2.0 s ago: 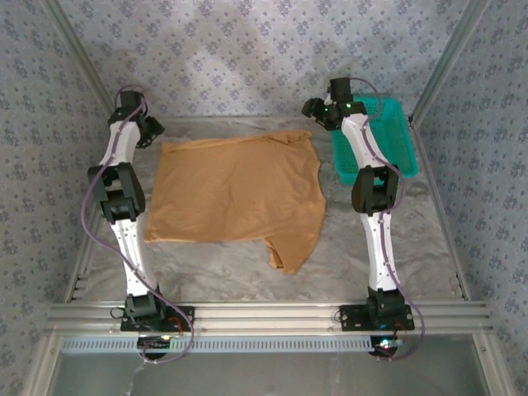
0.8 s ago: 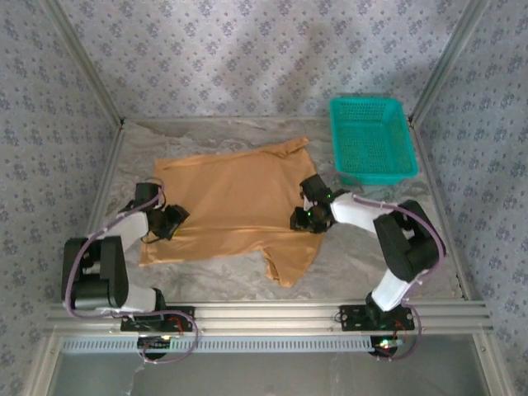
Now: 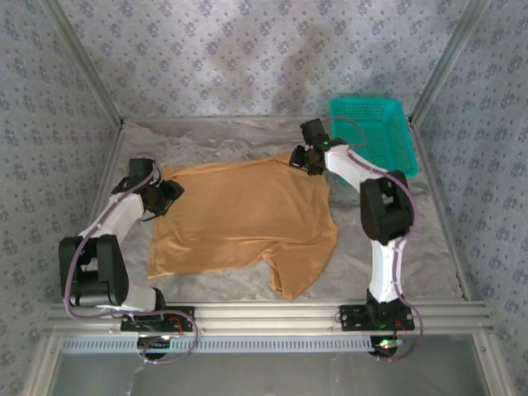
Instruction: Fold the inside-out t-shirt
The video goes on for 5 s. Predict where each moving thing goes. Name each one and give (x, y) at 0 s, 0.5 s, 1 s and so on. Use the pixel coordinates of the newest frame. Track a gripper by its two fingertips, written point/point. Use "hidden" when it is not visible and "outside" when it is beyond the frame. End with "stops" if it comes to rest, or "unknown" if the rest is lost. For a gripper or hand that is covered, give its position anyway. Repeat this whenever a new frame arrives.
orange t-shirt: (248, 220) (248, 220) (248, 220) (249, 215) (250, 211) (248, 213) (245, 216) (245, 216) (246, 213) (247, 209) (245, 198)
robot's left gripper: (172, 203)/(180, 193) (175, 201)/(183, 191) (176, 200)/(183, 190) (177, 202)/(184, 192) (178, 191)/(186, 182) (177, 184)/(183, 175) (178, 185)/(185, 177) (179, 187)/(185, 178) (180, 197)/(187, 188) (180, 189)/(188, 180) (178, 176)/(185, 167)
robot's right gripper: (295, 162)/(305, 166) (288, 154)/(298, 159) (292, 162)/(292, 163) (272, 107)/(278, 112) (272, 140)/(291, 150) (291, 162)/(312, 173) (281, 139)/(296, 146) (257, 149)/(270, 156) (257, 121)/(267, 133) (269, 125)/(287, 137) (280, 157)/(300, 167)

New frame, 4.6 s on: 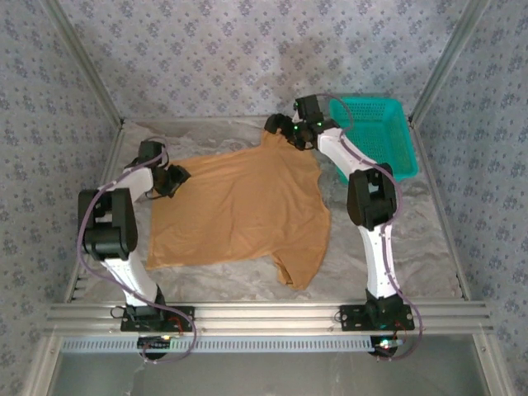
orange t-shirt: (247, 209) (244, 197) (242, 187) stops
robot's left gripper: (179, 188)/(187, 179) (178, 172)/(185, 163) (178, 159)/(185, 151) (169, 198)/(179, 189) (163, 225)/(171, 216) (238, 239)/(246, 237) (262, 249)/(267, 248) (264, 258)/(264, 258) (265, 272)/(265, 272) (234, 240)/(244, 237) (183, 213)/(189, 207)
robot's right gripper: (269, 128)/(288, 140) (280, 152)/(301, 162) (284, 138)/(305, 149) (273, 187)/(299, 190) (286, 219)/(311, 225) (294, 203)/(317, 212) (287, 201)/(310, 210) (283, 195)/(305, 203) (283, 190)/(305, 197) (294, 193)/(319, 199) (298, 251)/(309, 253)

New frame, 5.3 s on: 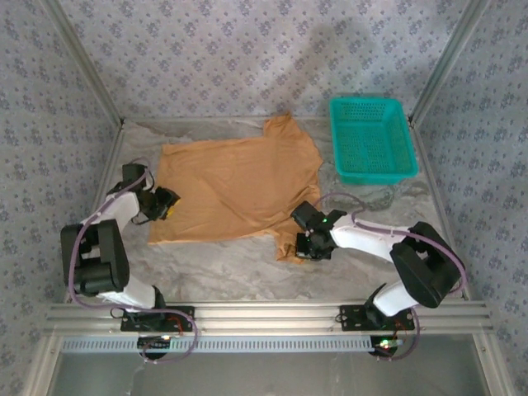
orange t-shirt: (242, 191) (245, 194) (248, 197) (248, 197) (247, 199) (247, 199) (247, 199) (247, 200) (250, 202) (251, 199) (251, 194)
robot's left gripper: (173, 209)/(178, 202) (164, 212)/(167, 205) (173, 213)/(180, 205) (164, 225)/(172, 215) (153, 230)/(160, 219) (148, 241)/(154, 231) (148, 249)/(154, 239) (150, 245)/(150, 245) (147, 237)/(147, 237) (154, 224)/(154, 224) (156, 212)/(156, 212)
robot's right gripper: (304, 256)/(305, 256) (318, 270)/(318, 270) (315, 272)/(330, 274) (298, 213)/(314, 219) (304, 211)/(321, 218) (306, 262)/(324, 263) (304, 278)/(321, 280) (312, 277)/(312, 277) (329, 273)/(330, 273) (325, 225)/(325, 225) (313, 193)/(313, 193)

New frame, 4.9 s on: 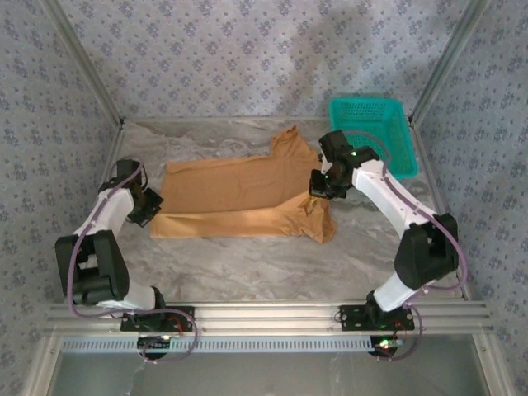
orange t-shirt: (251, 194) (251, 194) (251, 194) (249, 196) (250, 205) stops
robot's left gripper: (155, 213)/(155, 213) (155, 207)/(162, 200) (164, 230)/(172, 222) (162, 229)/(167, 221) (155, 235)/(161, 227) (154, 223)/(163, 214) (157, 224)/(165, 216) stops
robot's right gripper: (315, 195)/(315, 195) (307, 181)/(317, 183) (320, 221)/(330, 223) (324, 235)/(324, 235) (330, 252)/(330, 252) (309, 228)/(319, 230) (291, 219)/(301, 219) (289, 221)/(302, 222) (295, 221)/(295, 221) (296, 217)/(296, 217) (282, 193)/(282, 193)

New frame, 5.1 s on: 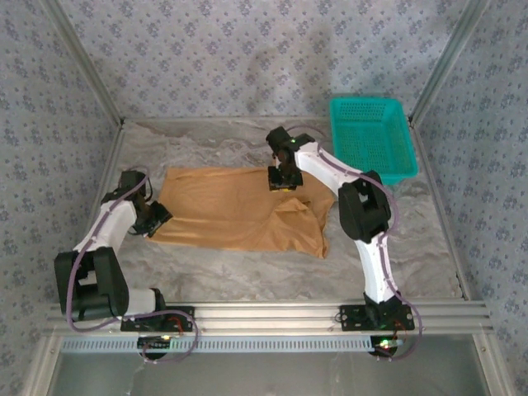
robot's left gripper: (159, 228)/(167, 220) (160, 231)/(169, 223) (160, 231)/(169, 223) (160, 231)/(169, 224) (161, 232)/(169, 224) (163, 231)/(172, 223) (156, 239)/(163, 230) (157, 228)/(165, 220) stops
robot's right gripper: (276, 189)/(283, 189) (302, 201)/(316, 201) (303, 202)/(313, 204) (305, 191)/(305, 191) (292, 178)/(309, 184) (295, 233)/(314, 238) (311, 250)/(329, 257) (297, 215)/(313, 219) (279, 200)/(295, 202) (291, 207)/(292, 207) (279, 199)/(279, 199)

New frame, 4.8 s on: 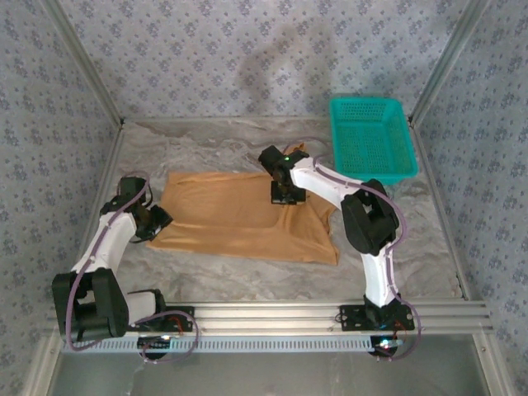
orange t-shirt: (252, 212) (252, 212) (252, 212) (253, 214) (253, 214) (253, 214) (253, 214) (253, 214) (253, 213) (252, 217) (249, 223)
robot's left gripper: (159, 230)/(167, 223) (160, 230)/(168, 222) (169, 228)/(177, 220) (156, 236)/(164, 227) (157, 177)/(165, 169) (164, 174)/(171, 166) (172, 186)/(177, 180) (173, 175)/(173, 175) (171, 173)/(171, 173) (169, 173)/(169, 173) (169, 187)/(169, 187)
robot's right gripper: (289, 202)/(289, 202) (269, 207)/(286, 204) (284, 214)/(305, 214) (298, 235)/(319, 238) (297, 143)/(311, 150) (294, 143)/(307, 151) (300, 143)/(312, 152) (303, 143)/(305, 145) (306, 137)/(306, 137) (316, 159)/(316, 159) (321, 179)/(321, 179)

